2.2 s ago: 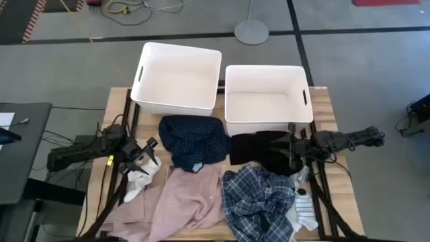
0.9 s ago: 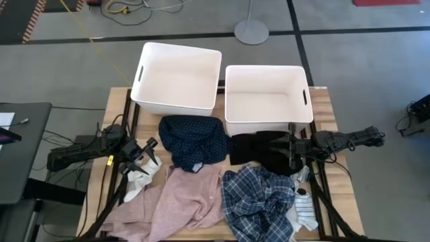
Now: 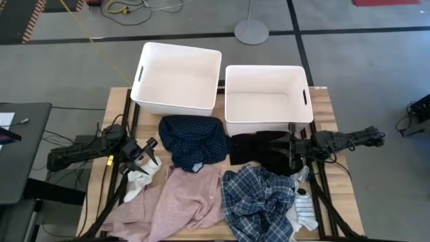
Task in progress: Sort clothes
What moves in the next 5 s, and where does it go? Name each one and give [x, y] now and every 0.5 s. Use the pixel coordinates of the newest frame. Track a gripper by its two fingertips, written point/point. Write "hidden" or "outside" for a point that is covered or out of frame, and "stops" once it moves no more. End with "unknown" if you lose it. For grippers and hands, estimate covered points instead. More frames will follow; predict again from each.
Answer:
robot's right gripper: [270, 147]/[270, 140] [270, 147]/[270, 140] [270, 147]/[270, 140] [270, 147]/[270, 140] [270, 147]/[270, 140] [270, 146]/[270, 140] [273, 144]/[272, 138] [289, 153]/[285, 143] [284, 176]/[278, 160] [251, 197]/[245, 183] [253, 212]/[250, 199]

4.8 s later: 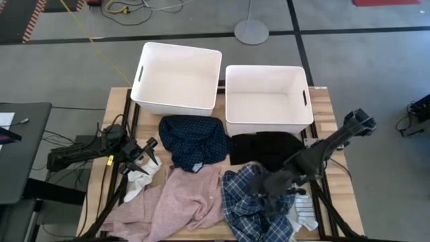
blue plaid shirt: [259, 203] [259, 203] [259, 202] [253, 200] [247, 196] [245, 191] [244, 188] [240, 183] [237, 176] [235, 164] [233, 153]
robot's left gripper: [158, 166]/[150, 175] [158, 166]/[150, 175] [158, 166]/[150, 175] [158, 166]/[150, 175] [158, 166]/[150, 175] [158, 166]/[150, 175] [158, 166]/[150, 175] [160, 160]/[153, 170] [153, 140]/[149, 152] [170, 135]/[166, 149] [200, 140]/[194, 155]
robot's right gripper: [249, 207]/[245, 194] [259, 211]/[258, 195] [264, 204]/[262, 191] [254, 192]/[254, 191] [250, 184]/[250, 183] [249, 174]/[249, 174] [245, 172]/[245, 172] [241, 167]/[241, 167] [237, 155]/[237, 155] [232, 141]/[232, 140] [232, 128]/[233, 127]

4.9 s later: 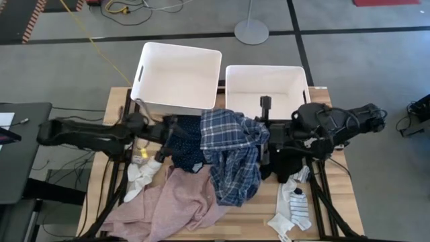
blue plaid shirt: [234, 153] [228, 153] [230, 161] [230, 163] [226, 156] [212, 129] [197, 105] [188, 105] [186, 108] stops
robot's left gripper: [193, 138]/[188, 153] [223, 145]/[216, 160] [239, 183]/[225, 194] [235, 193]/[234, 194] [226, 173]/[226, 173] [197, 105]/[197, 105] [181, 72]/[181, 73] [165, 70]/[165, 70] [165, 73]/[167, 77] [152, 62]/[158, 71] [154, 69]/[159, 78]
robot's right gripper: [232, 129]/[232, 128] [225, 131]/[225, 130] [223, 134]/[223, 133] [223, 135]/[223, 134] [230, 141]/[230, 140] [224, 117]/[224, 116] [209, 87]/[209, 85] [203, 78]/[204, 77] [205, 87]/[207, 82] [207, 89]/[211, 78] [206, 97]/[210, 84]

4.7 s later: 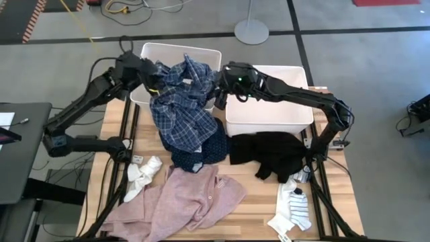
blue plaid shirt: [184, 106] [185, 111] [185, 116] [184, 116] [184, 116] [184, 111] [184, 106] [181, 93] stops
robot's left gripper: [150, 62]/[157, 71] [156, 72]/[161, 81] [172, 107]/[170, 117] [180, 131]/[174, 142] [183, 131]/[175, 141] [180, 133]/[180, 134] [172, 101]/[172, 101] [160, 59]/[160, 59] [168, 73]/[168, 74] [170, 71]/[173, 81] [163, 93]/[164, 106]
robot's right gripper: [208, 90]/[212, 78] [211, 97]/[215, 85] [210, 100]/[213, 88] [210, 108]/[212, 96] [210, 113]/[212, 100] [213, 115]/[214, 103] [216, 124]/[216, 112] [217, 139]/[217, 126] [221, 153]/[220, 139] [223, 159]/[222, 146] [223, 159]/[222, 146]

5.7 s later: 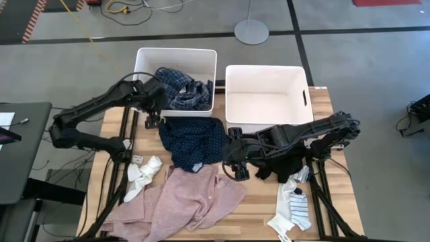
blue plaid shirt: [180, 91] [181, 95] [184, 108] stops
navy dotted shirt: [193, 141] [193, 144] [192, 157] [193, 161] [193, 161] [193, 161] [193, 161] [193, 161] [194, 162] [196, 163] [202, 151]
white plastic bin: [173, 82] [174, 86] [178, 99] [178, 106] stops
robot's left gripper: [159, 104]/[159, 116] [161, 121]/[161, 122] [159, 138]/[159, 138] [167, 128]/[166, 133] [166, 110]/[165, 122] [158, 124]/[156, 137] [161, 142]/[156, 156] [162, 149]/[158, 162] [161, 149]/[157, 163] [157, 149]/[153, 162] [156, 155]/[152, 168]
robot's right gripper: [223, 163]/[222, 150] [223, 163]/[222, 149] [225, 163]/[224, 150] [226, 169]/[224, 156] [219, 180]/[216, 167] [207, 177]/[204, 165] [200, 166]/[199, 154] [196, 167]/[195, 154] [196, 162]/[196, 161] [198, 158]/[198, 156] [211, 129]/[212, 127]

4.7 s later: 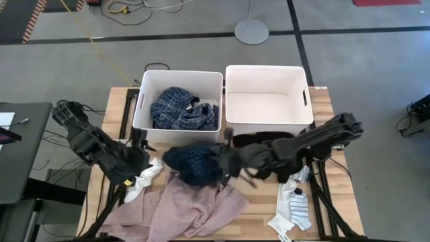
navy dotted shirt: [197, 163] [206, 143] [192, 118] [190, 102] [191, 99] [198, 111] stops
robot's left gripper: [156, 151]/[152, 165] [158, 159]/[155, 172] [163, 164]/[159, 177] [164, 169]/[160, 181] [165, 170]/[161, 183] [165, 171]/[161, 183] [165, 171]/[161, 183] [165, 172]/[161, 184] [165, 173]/[161, 185] [169, 176]/[164, 188] [172, 174]/[167, 185]
robot's right gripper: [203, 150]/[203, 149] [210, 116]/[210, 114] [197, 81]/[197, 80] [189, 60]/[190, 59] [190, 56]/[191, 55] [186, 88]/[186, 86] [192, 109]/[192, 105] [196, 106]/[194, 94] [224, 124]/[220, 110] [254, 149]/[253, 136] [269, 163]/[272, 150]

